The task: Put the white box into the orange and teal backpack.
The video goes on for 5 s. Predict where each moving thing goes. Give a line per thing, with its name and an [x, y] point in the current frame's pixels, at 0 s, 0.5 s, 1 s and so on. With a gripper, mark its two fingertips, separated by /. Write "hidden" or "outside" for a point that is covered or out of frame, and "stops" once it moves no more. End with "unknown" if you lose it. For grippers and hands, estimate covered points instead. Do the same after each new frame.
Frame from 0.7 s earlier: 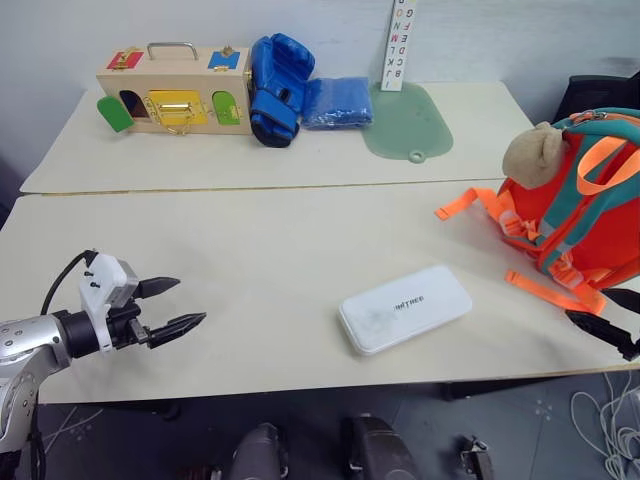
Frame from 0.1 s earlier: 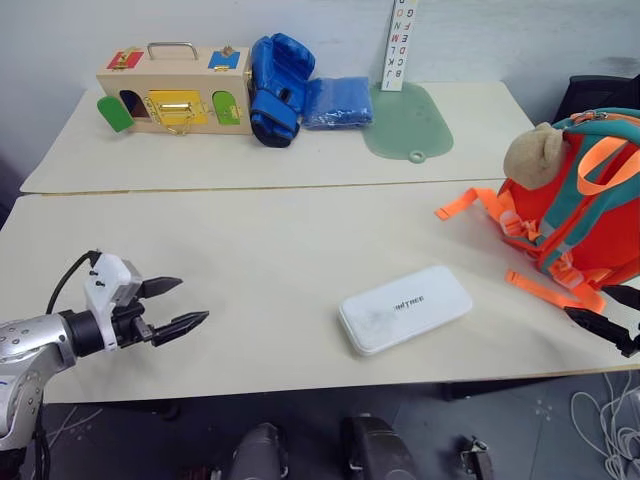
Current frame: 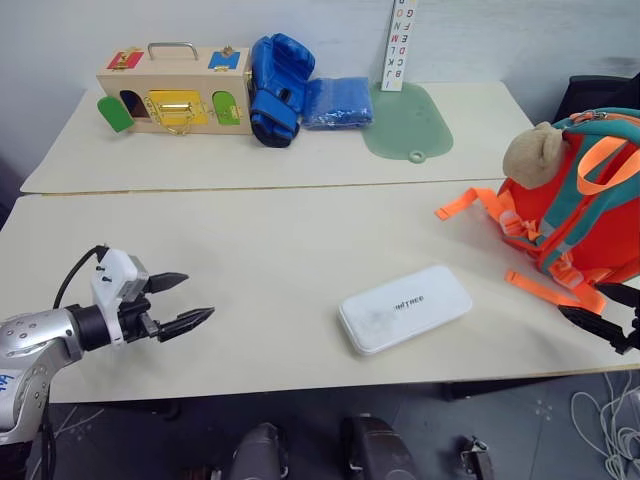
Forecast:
white box: [406, 309] [413, 311] [419, 313] [420, 311] [409, 307] [407, 306] [404, 304] [392, 296] [366, 261] [329, 221] [294, 199]
orange and teal backpack: [586, 198] [595, 204] [604, 210] [605, 211] [606, 214] [607, 214] [609, 216] [610, 216] [610, 216] [606, 213] [594, 202]
beige plush zipper charm: [534, 156] [546, 161] [559, 165] [560, 166] [562, 167] [564, 168] [568, 170] [569, 170] [569, 170] [563, 167] [550, 155]
left gripper: [215, 309]/[189, 276] [271, 313]/[257, 288] [328, 317]/[325, 300] [357, 322]/[356, 314] [327, 301]/[326, 297] [335, 296]/[332, 295] [357, 294]/[351, 296] [374, 291]/[366, 297] [350, 260]/[344, 267] [312, 225]/[308, 232] [281, 205]/[278, 213]
right gripper: [558, 307]/[594, 285] [530, 295]/[551, 280] [502, 283]/[508, 274] [478, 293]/[479, 289] [470, 302]/[471, 298] [469, 306]/[470, 301] [466, 309]/[467, 304] [453, 307]/[454, 302] [477, 312]/[488, 301] [529, 270]/[540, 260] [531, 213]/[544, 208]

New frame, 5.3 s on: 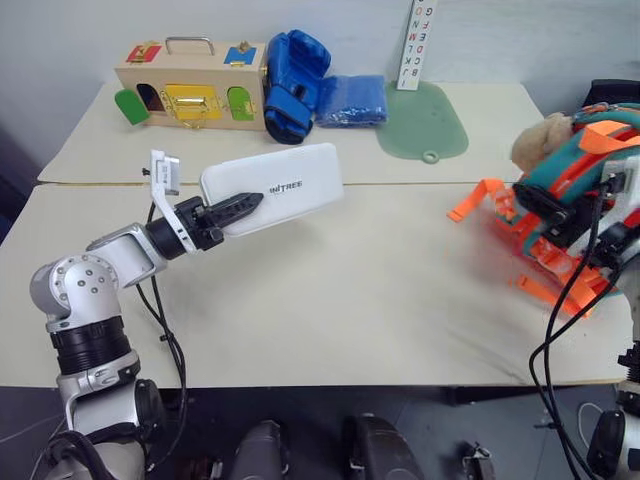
white box: [272, 189] [250, 127] [250, 108] [265, 176] [292, 183] [322, 190] hidden hidden hidden hidden hidden
orange and teal backpack: [586, 192] [450, 203] [435, 220] [440, 224] [446, 222] [450, 233] [434, 224] [413, 220] [410, 218] stops
beige plush zipper charm: [542, 144] [366, 195] [365, 223] [372, 233] [382, 224] [360, 224] [335, 221] [314, 224] [326, 229] [339, 235] [326, 254]
left gripper: [264, 196]/[262, 204] [241, 141]/[239, 150] [229, 129]/[227, 139] [245, 193]/[243, 199] [267, 198]/[265, 202] [298, 201]/[295, 203] [336, 216]/[332, 209] [338, 242]/[333, 214] [340, 245]/[333, 216] [341, 248]/[334, 218] [321, 262]/[318, 237]
right gripper: [512, 186]/[530, 182] [423, 237]/[440, 230] [428, 277]/[440, 267] [433, 286]/[445, 275] [433, 285]/[445, 274] [437, 305]/[448, 292] [410, 284]/[422, 274] [390, 270]/[402, 262] [387, 265]/[400, 258] [384, 261]/[397, 255] [387, 265]/[400, 258]

